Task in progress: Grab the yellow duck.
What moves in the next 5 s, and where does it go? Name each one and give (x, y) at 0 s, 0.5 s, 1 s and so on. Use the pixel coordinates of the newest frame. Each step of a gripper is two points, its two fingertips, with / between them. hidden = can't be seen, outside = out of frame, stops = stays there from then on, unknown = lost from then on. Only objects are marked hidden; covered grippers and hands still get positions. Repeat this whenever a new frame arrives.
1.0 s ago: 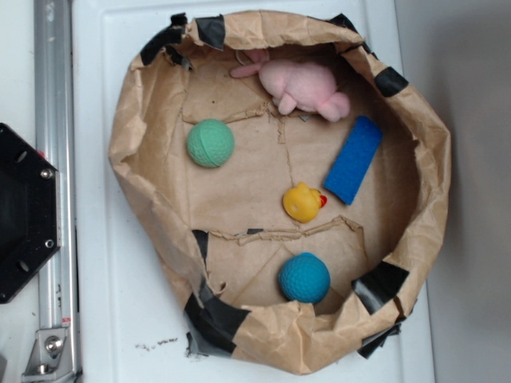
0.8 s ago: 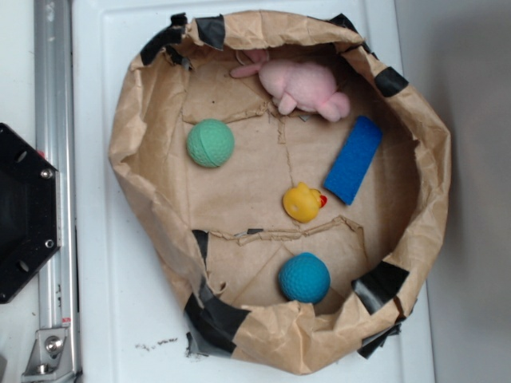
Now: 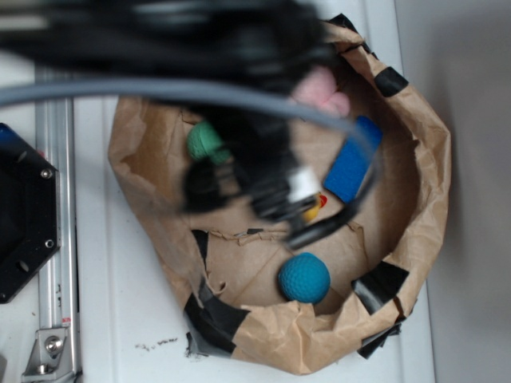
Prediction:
yellow rubber duck: (303, 202) (303, 202) (303, 202) (303, 202) (303, 202) hidden (312, 220) hidden hidden hidden (321, 207)
blue dimpled ball: (304, 278) (304, 278) (304, 278) (304, 278) (304, 278) (302, 278) (293, 278) (259, 311) (250, 307) (252, 298) (252, 303)
blue rectangular sponge: (353, 160) (353, 160) (353, 160) (353, 160) (353, 160) (354, 160) (360, 164) (360, 164) (362, 164) (364, 155) (365, 156)
black robot gripper: (291, 195)/(259, 60) (304, 190)/(271, 72) (303, 199)/(271, 85) (305, 197)/(273, 87) (307, 199)/(278, 100) (324, 223)/(297, 123) (339, 259)/(323, 160) (326, 273)/(313, 176) (331, 262)/(317, 168) (341, 242)/(326, 151) (359, 233)/(333, 148)

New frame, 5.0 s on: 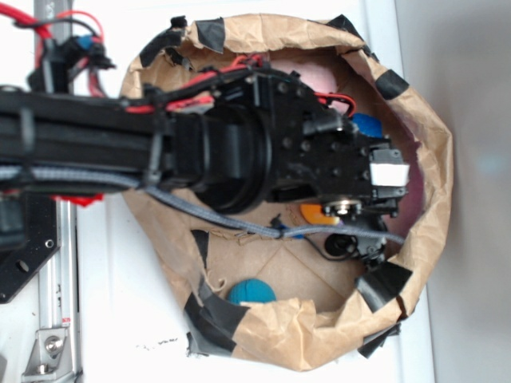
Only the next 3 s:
yellow rubber duck: (321, 207) (305, 209) (295, 211) (295, 211) hidden hidden (304, 170)
black robot gripper: (359, 233)/(333, 148) (347, 237)/(323, 148) (335, 240)/(312, 150) (323, 241)/(300, 162) (311, 235)/(302, 195) (313, 225)/(304, 184) (318, 195)/(307, 145)

